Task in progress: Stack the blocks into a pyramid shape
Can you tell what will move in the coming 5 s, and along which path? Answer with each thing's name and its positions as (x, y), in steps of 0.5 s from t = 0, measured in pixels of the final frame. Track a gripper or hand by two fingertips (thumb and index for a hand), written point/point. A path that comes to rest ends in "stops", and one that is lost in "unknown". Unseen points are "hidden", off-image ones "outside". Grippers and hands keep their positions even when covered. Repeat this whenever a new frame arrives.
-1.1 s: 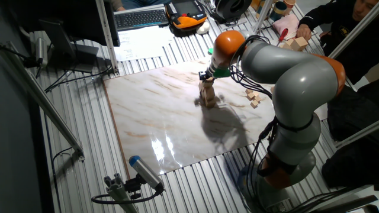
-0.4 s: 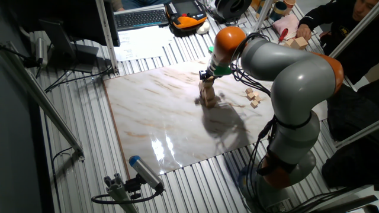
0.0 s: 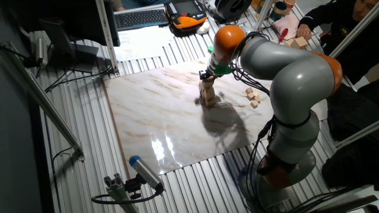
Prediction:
gripper: (203, 80)/(212, 80) (205, 82)/(213, 81) (205, 83)/(213, 82) (204, 84)/(213, 83) (204, 84)/(213, 84) (204, 84)/(213, 84) (204, 84)/(213, 84) (203, 84)/(215, 84) (205, 82)/(214, 81) (208, 77)/(216, 77) (214, 73)/(216, 73)

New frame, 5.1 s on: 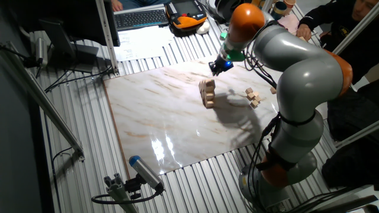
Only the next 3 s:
human hand on the left: (122, 5)/(121, 9) outside outside outside outside outside (130, 3)/(127, 8)

